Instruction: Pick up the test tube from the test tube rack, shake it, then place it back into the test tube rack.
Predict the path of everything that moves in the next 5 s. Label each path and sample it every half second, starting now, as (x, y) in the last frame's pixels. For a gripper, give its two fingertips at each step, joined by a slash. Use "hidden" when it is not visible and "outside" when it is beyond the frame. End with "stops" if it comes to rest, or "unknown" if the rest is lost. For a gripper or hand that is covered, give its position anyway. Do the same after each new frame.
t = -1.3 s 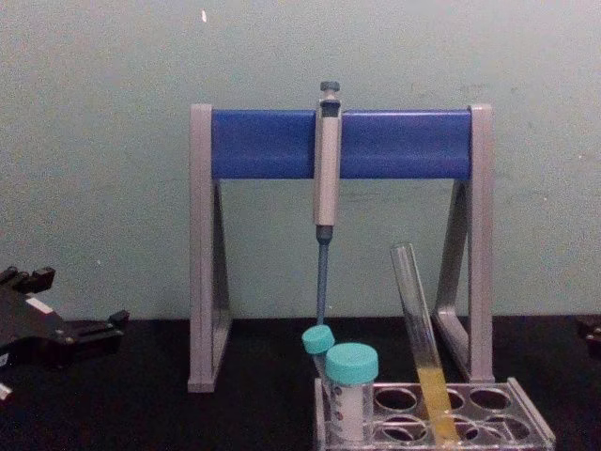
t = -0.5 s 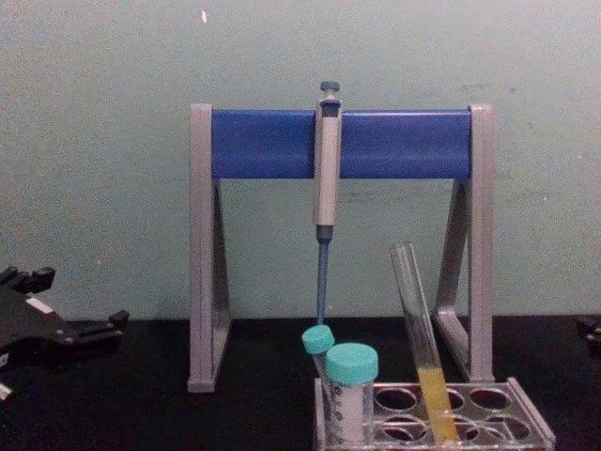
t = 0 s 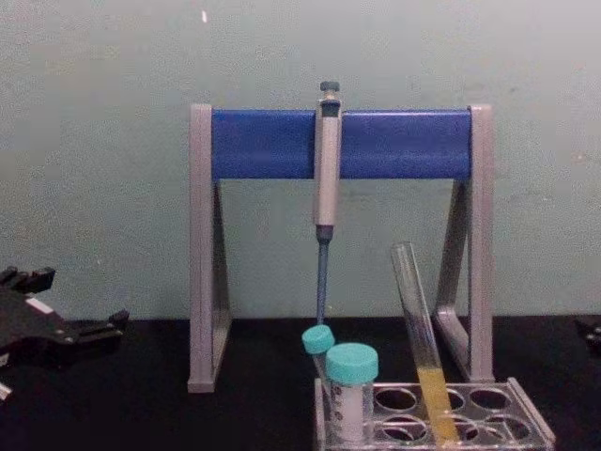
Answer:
robot's right gripper: (585, 323)/outside (593, 285)/outside (520, 275)/(586, 232) (438, 290)/(494, 241) (389, 305)/(441, 262) (380, 313)/(429, 272) (377, 320)/(426, 279) (376, 321)/(424, 280) (378, 318)/(422, 281) (390, 307)/(411, 290) (397, 303)/(409, 294)

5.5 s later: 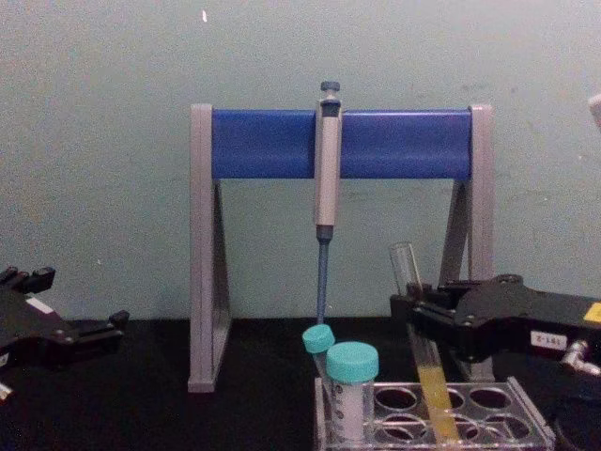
glass test tube with yellow liquid: (428, 354) (438, 323) (463, 248) (462, 233) (452, 243) (490, 256) (505, 235) (483, 206) (470, 219) (479, 218) (488, 216)
robot's right gripper: (397, 304)/(408, 294) (413, 267)/(424, 258) (446, 186)/(459, 179) (461, 171)/(475, 165) (425, 181)/(438, 173) (471, 206)/(482, 196) (493, 181)/(508, 168) (472, 143)/(487, 138) (467, 156)/(477, 154) (494, 191)/(507, 182) (471, 176)/(486, 163)

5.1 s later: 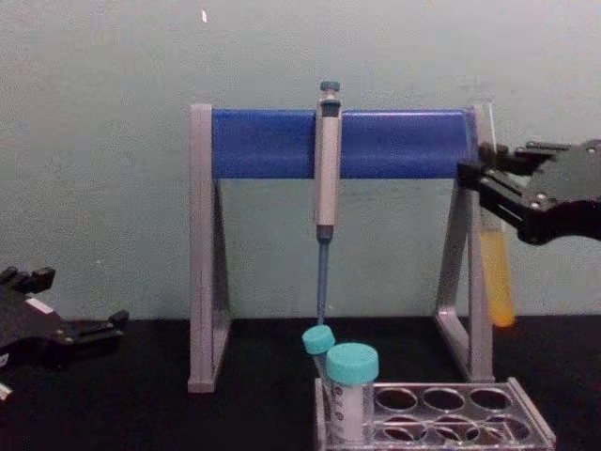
glass test tube with yellow liquid: (490, 216) (439, 220) (478, 250) (493, 229) (470, 205) (455, 220) (457, 251) (454, 272) (449, 289) (445, 306) (442, 324)
robot's right gripper: (464, 166)/(479, 154) (423, 161)/(437, 154) (454, 186)/(465, 178) (475, 201)/(490, 189) (452, 141)/(468, 134) (439, 161)/(452, 155) (444, 190)/(455, 184) (442, 211)/(453, 205) (434, 229)/(445, 223) (429, 248)/(441, 241) (424, 267)/(436, 259)

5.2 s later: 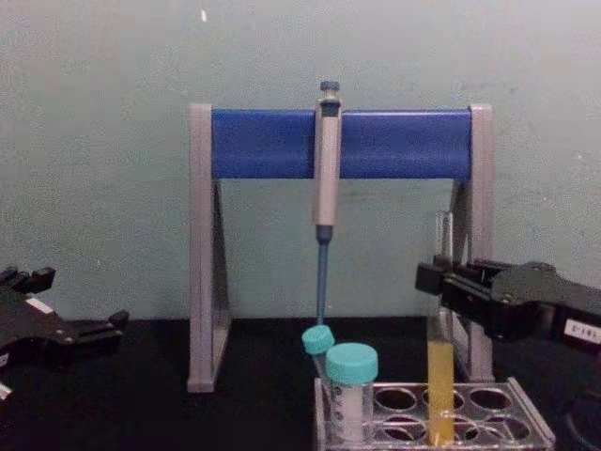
glass test tube with yellow liquid: (440, 331) (439, 344) (437, 354) (435, 354) (429, 354) stops
robot's right gripper: (423, 272)/(434, 265) (420, 285)/(431, 277) (417, 298)/(428, 291) (417, 298)/(429, 291) (410, 301)/(431, 287) (399, 309)/(442, 281) (396, 299)/(443, 266) (488, 185)/(548, 166) (540, 279)/outside (542, 336)/outside (541, 332)/outside

